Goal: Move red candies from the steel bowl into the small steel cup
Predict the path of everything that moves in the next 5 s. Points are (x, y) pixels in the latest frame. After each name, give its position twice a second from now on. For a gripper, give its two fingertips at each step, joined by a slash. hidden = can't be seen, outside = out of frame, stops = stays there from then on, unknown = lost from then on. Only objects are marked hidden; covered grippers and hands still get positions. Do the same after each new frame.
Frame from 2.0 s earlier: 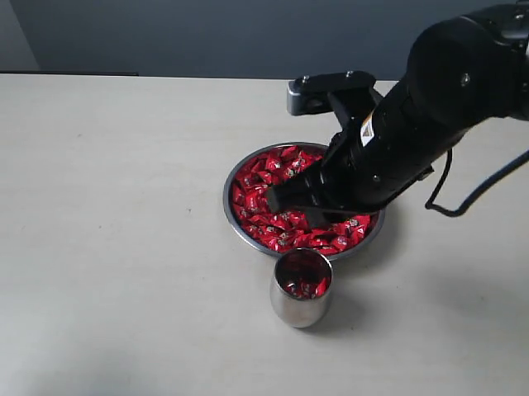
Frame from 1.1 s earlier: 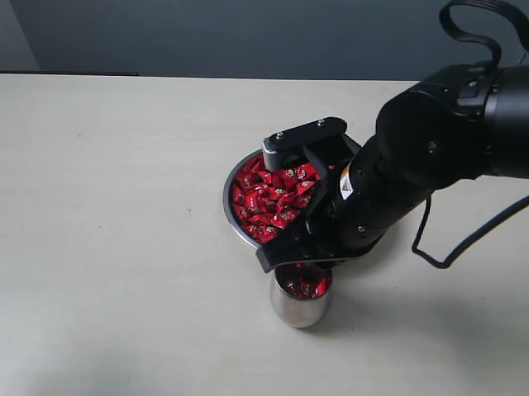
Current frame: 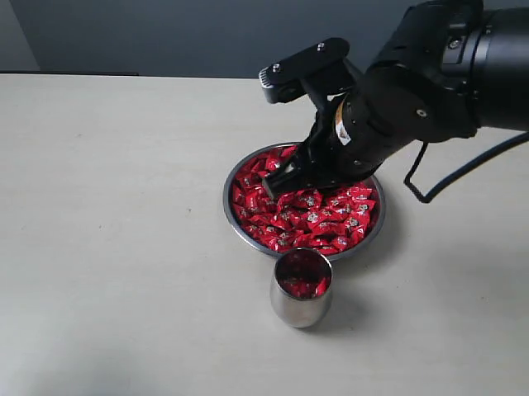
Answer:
red wrapped candy: (337, 215) (337, 215) (337, 215) (337, 215) (337, 215) (335, 219) (329, 218) (322, 197) hidden hidden (309, 261)
robot's right gripper: (305, 183)/(329, 171) (365, 185)/(388, 181) (323, 202)/(345, 201) (313, 217)/(342, 213) (309, 227)/(339, 224) (304, 239)/(333, 235) (310, 228)/(324, 226) (307, 203)/(319, 201) (311, 158)/(324, 155) (286, 223)/(300, 216) (286, 246)/(299, 239)

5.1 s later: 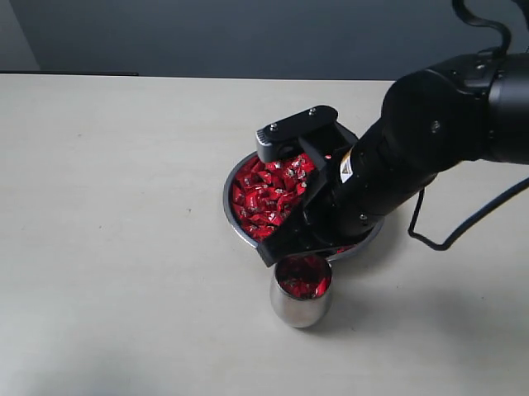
red wrapped candy: (309, 261) (308, 266) (303, 274) stops
red wrapped candy: hidden hidden hidden hidden hidden (329, 181) (328, 179) (328, 177) hidden hidden (299, 267)
robot's right gripper: (287, 253)/(299, 246) (287, 261)/(300, 254) (279, 265)/(306, 250) (298, 168)/(326, 153) (320, 160)/(347, 156) (311, 175)/(335, 176) (307, 193)/(330, 194) (317, 188)/(319, 188) (328, 157)/(329, 157) (297, 210)/(298, 209) (289, 256)/(291, 256)

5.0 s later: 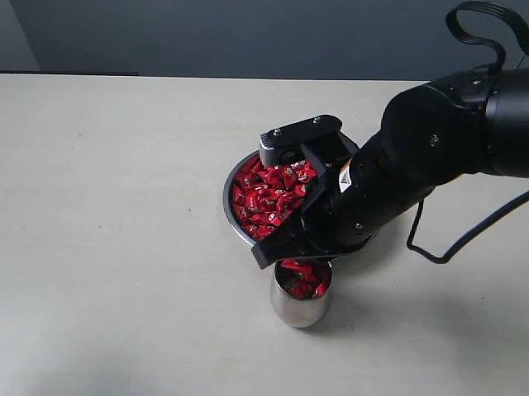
red wrapped candy: (299, 267) (298, 271) (298, 273) (300, 274) (304, 278) (308, 282) stops
robot's right gripper: (289, 256)/(291, 256) (286, 264)/(302, 256) (280, 267)/(309, 253) (286, 267)/(315, 252) (284, 260)/(313, 248) (293, 264)/(310, 257) (300, 234)/(317, 226) (340, 115)/(370, 112) (299, 169)/(317, 166) (297, 182)/(315, 180) (307, 180)/(307, 180)

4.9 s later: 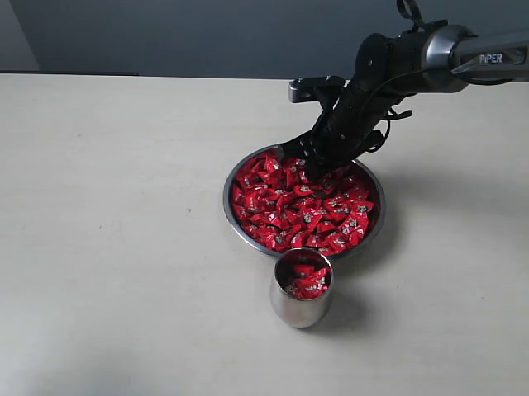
red wrapped candy: (309, 177) hidden hidden hidden hidden hidden (290, 275) stops
robot's right gripper: (306, 178)/(306, 178) (318, 145)/(319, 145) (311, 200)/(312, 200) (308, 261)/(309, 260) (289, 273)/(321, 258) (302, 155)/(336, 148) (274, 154)/(304, 152) (263, 182)/(292, 189) (277, 177)/(302, 190) (270, 191)/(294, 205) (268, 197)/(291, 210)

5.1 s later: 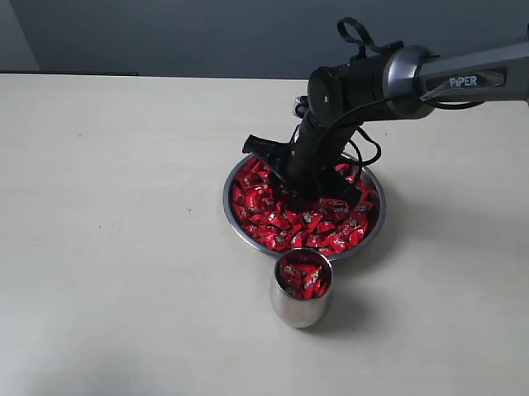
red wrapped candy: (288, 200) (291, 192) hidden hidden hidden (311, 258) (306, 266) stops
robot's right gripper: (272, 198)/(289, 208) (278, 192)/(287, 196) (301, 149)/(312, 151) (347, 190)/(360, 189) (300, 243)/(312, 239) (296, 247)/(308, 242) (289, 255)/(300, 249) (282, 258)/(312, 243) (310, 168)/(339, 163) (273, 164)/(298, 158) (284, 187)/(307, 179)

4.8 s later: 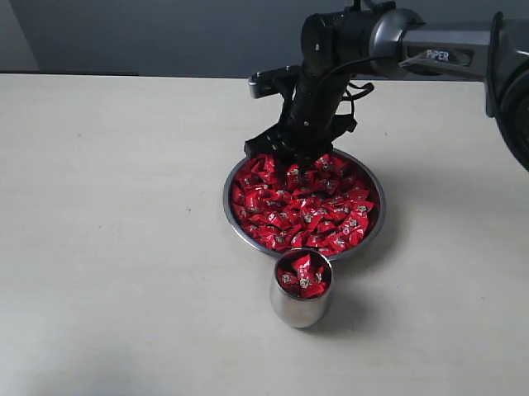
red wrapped candy: (293, 176) (294, 178) (295, 181) (305, 153) (312, 161) (317, 193) (324, 192) (330, 191) (333, 193) (334, 174) hidden
robot's right gripper: (272, 176)/(295, 169) (284, 188)/(306, 179) (282, 186)/(293, 182) (298, 155)/(310, 151) (304, 171)/(317, 167) (306, 198)/(318, 195) (294, 198)/(324, 189) (310, 201)/(340, 192) (325, 200)/(326, 199) (326, 183)/(327, 183) (343, 156)/(344, 156)

